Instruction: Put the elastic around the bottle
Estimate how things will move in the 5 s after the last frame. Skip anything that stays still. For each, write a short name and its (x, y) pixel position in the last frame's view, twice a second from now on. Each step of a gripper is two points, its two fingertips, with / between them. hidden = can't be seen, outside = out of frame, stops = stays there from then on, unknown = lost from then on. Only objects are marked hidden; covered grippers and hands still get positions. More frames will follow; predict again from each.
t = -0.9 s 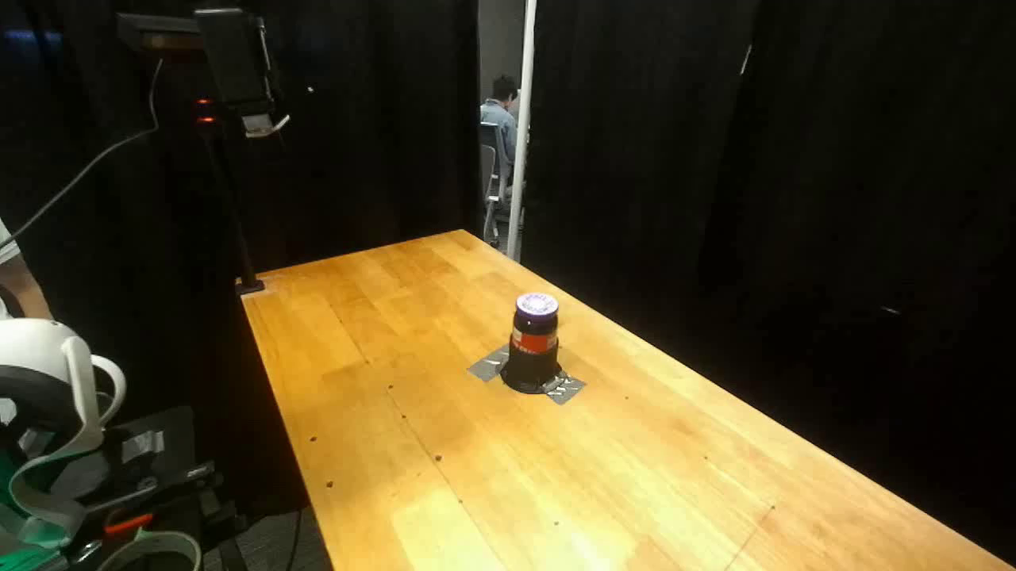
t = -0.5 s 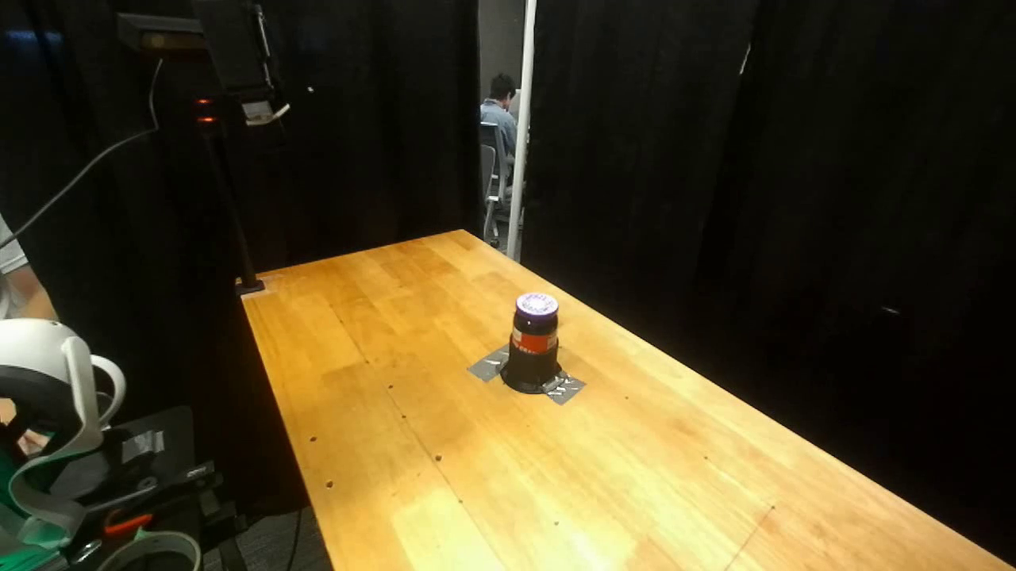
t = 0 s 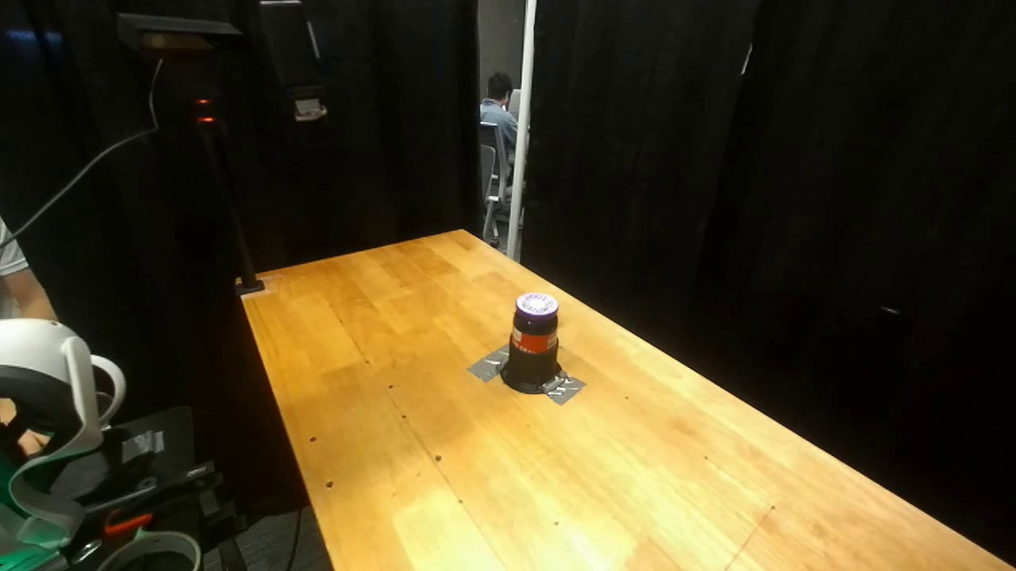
thin elastic band: (311, 113) (445, 163) (497, 214) (544, 265) (562, 295) (556, 305) (548, 308) (538, 306) (529, 308) (522, 314) (522, 320)
gripper: (322, 143)/(319, 128) (464, 185)/(441, 173) (555, 260)/(529, 242) (582, 296)/(560, 275) (568, 314)/(552, 289) (566, 326)/(550, 300) (552, 332)/(539, 304) (538, 334)/(526, 303) (520, 326)/(508, 297) (517, 333)/(504, 306) (503, 339)/(496, 323)

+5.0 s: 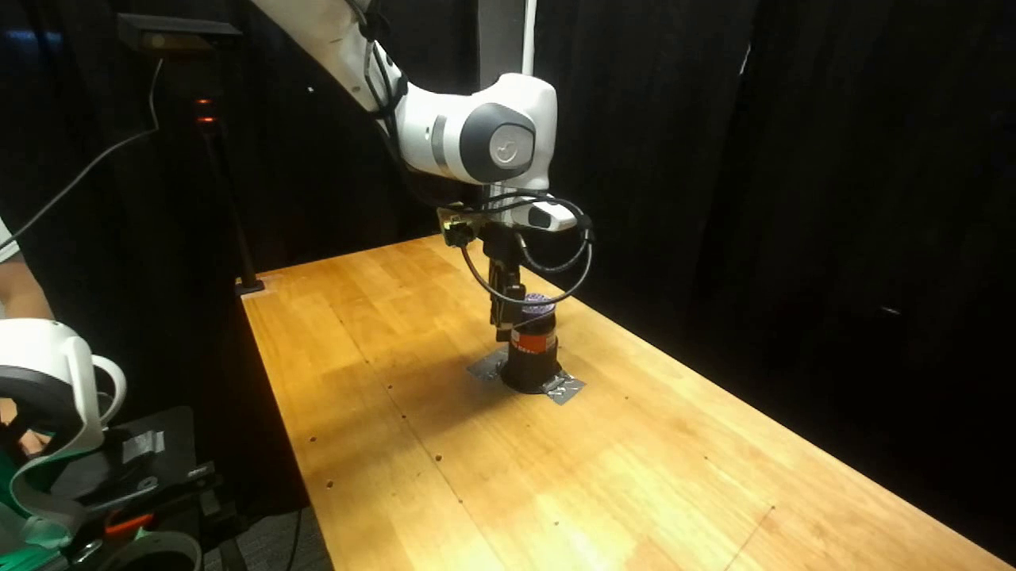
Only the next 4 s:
gripper: (503, 339)/(496, 323) (495, 340)/(495, 338) (508, 342)/(507, 340) (511, 339)/(511, 337) (514, 332)/(513, 329) (513, 316)/(512, 313) (507, 307)/(506, 305) (500, 309)/(499, 306) (498, 304)/(497, 301)

